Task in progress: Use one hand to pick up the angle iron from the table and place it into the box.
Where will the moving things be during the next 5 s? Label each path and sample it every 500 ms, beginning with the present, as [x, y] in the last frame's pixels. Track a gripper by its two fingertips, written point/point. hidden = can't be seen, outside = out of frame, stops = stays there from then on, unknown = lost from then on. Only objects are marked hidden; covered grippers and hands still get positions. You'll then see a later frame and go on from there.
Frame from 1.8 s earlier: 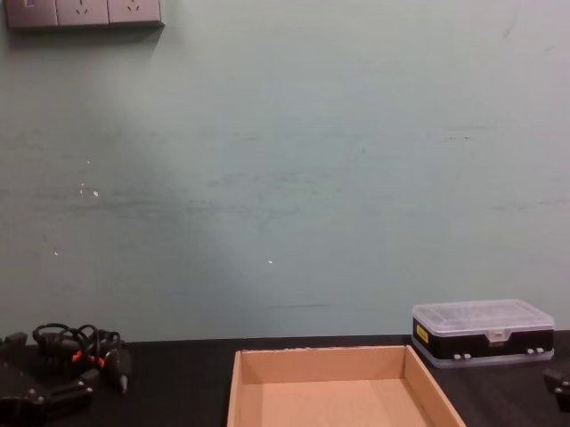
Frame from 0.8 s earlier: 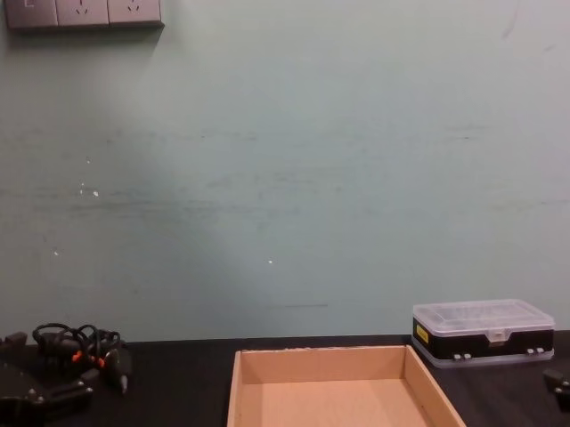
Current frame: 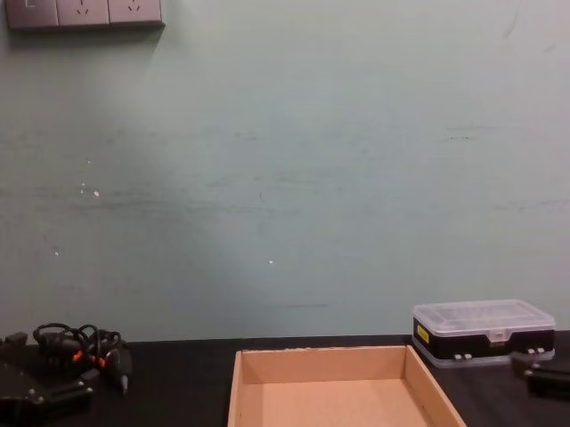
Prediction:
robot's right gripper: [518, 365]/outside outside/[508, 406] outside outside outside outside outside outside outside outside outside/[465, 425]

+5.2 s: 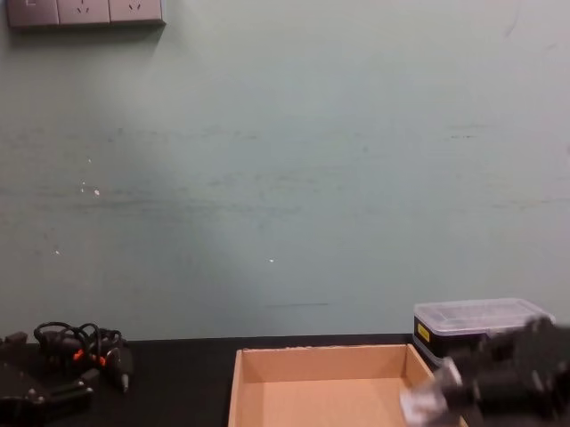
silver angle bracket: [432, 397] [425, 319] [392, 334] [357, 348] [351, 347] [346, 352] [348, 378] [353, 396] [355, 402] stops
robot's right gripper: [448, 390]/[454, 362] [435, 312]/[448, 296] [399, 327]/[410, 313] [367, 341]/[379, 325] [357, 343]/[371, 328] [352, 343]/[370, 333] [354, 372]/[373, 362] [352, 376]/[376, 362] [344, 381]/[385, 357] [339, 370]/[381, 346] [350, 397]/[395, 365]

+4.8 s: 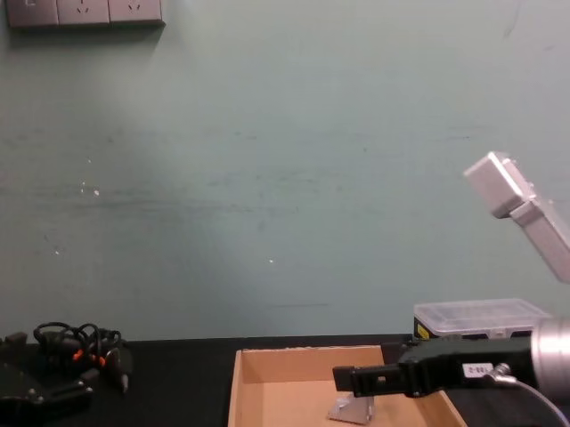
robot's right gripper: [339, 381]/[384, 354] outside/[401, 402] outside outside outside outside outside outside outside outside outside

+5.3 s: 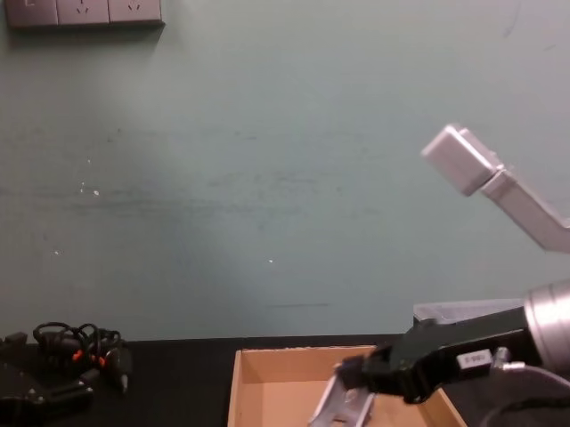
silver angle bracket: [342, 407] [373, 383] [353, 394] [332, 406] [308, 407] [297, 406] stops
robot's right gripper: [343, 377]/[346, 373] [378, 354]/[381, 350] [341, 348]/[344, 345] [331, 354]/[335, 350] [321, 361]/[340, 344] [310, 368]/[346, 332] [302, 376]/[343, 334] [312, 422]/[352, 369] outside/[367, 389] outside/[391, 380] outside/[437, 405]

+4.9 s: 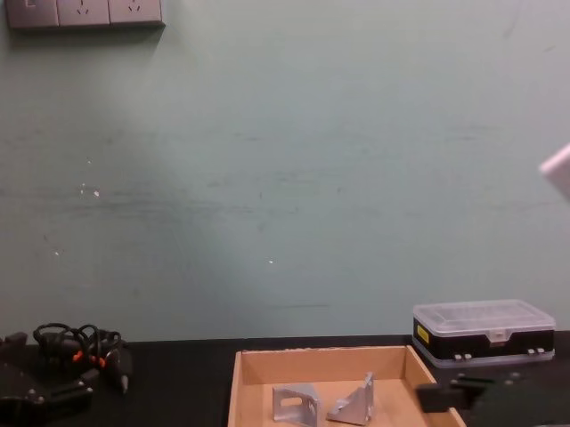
robot's right gripper: outside/[421, 400] outside outside outside outside outside outside outside outside outside outside

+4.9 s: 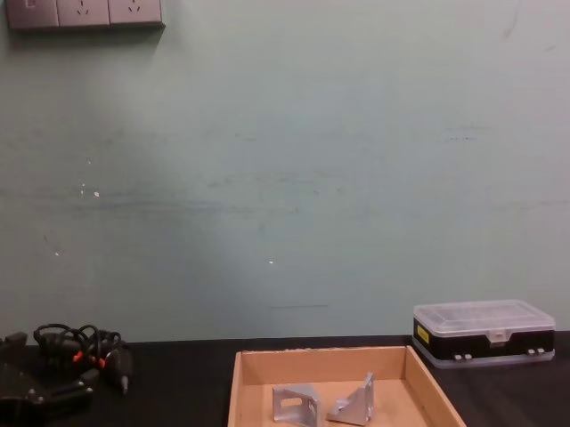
silver angle bracket: hidden hidden hidden hidden [447, 425] [451, 387] [409, 384] [383, 391] [373, 401] [388, 420] hidden
robot's right gripper: outside outside outside outside outside [488, 392]/[490, 388] [437, 383]/[439, 380] [410, 393]/[412, 390] [402, 401]/[404, 397] [401, 401]/[404, 396] [391, 412]/[406, 387]

